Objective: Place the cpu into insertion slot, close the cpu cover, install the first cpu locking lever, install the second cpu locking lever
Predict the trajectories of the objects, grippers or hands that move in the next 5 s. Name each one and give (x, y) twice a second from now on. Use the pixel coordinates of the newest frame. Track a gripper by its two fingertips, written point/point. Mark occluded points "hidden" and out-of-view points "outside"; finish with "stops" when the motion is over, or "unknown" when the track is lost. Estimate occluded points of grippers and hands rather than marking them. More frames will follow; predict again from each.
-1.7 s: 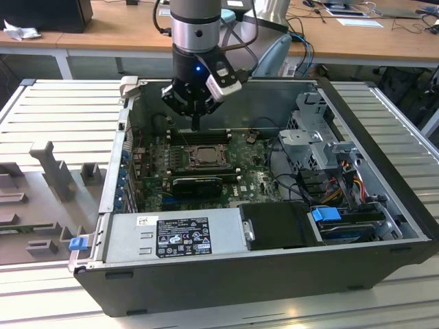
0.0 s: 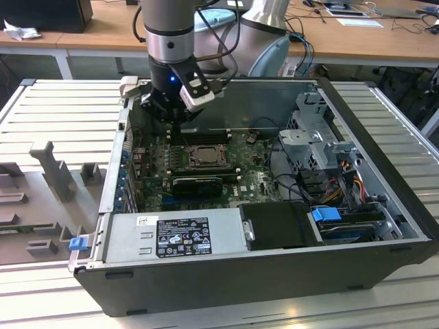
metal cpu locking lever: (183, 137) (183, 137) (183, 137) (183, 137) (183, 137) (189, 137) (198, 138) (203, 140) stops
gripper: (177, 144)/(176, 144) (171, 144)/(171, 144) (171, 142)/(171, 142) (170, 139)/(170, 139) (172, 138)/(171, 138) (179, 138)/(179, 138) (191, 138)/(191, 138) (200, 138)/(200, 138) (200, 138)/(200, 138) (201, 142)/(201, 142) (202, 143)/(201, 143)

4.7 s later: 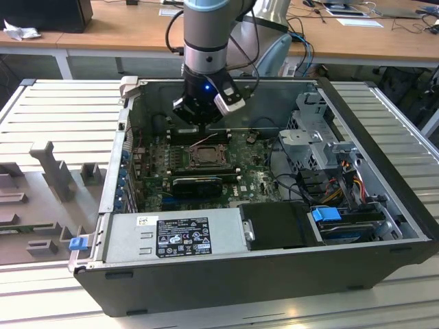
gripper: (201, 143)/(201, 143) (202, 143)/(202, 143) (204, 143)/(204, 144) (206, 145)/(205, 145) (207, 144)/(207, 144) (207, 145)/(207, 145) (209, 146)/(209, 146) (211, 146)/(211, 146) (212, 147)/(212, 147) stops

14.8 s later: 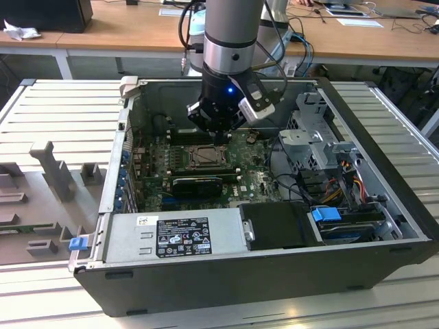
gripper: (218, 152)/(218, 152) (219, 152)/(218, 152) (219, 156)/(218, 156) (218, 158)/(218, 158) (215, 157)/(215, 157) (214, 162)/(214, 162) (205, 168)/(205, 168) (202, 173)/(202, 173) (196, 175)/(196, 175) (192, 175)/(191, 175) (190, 178)/(190, 178)

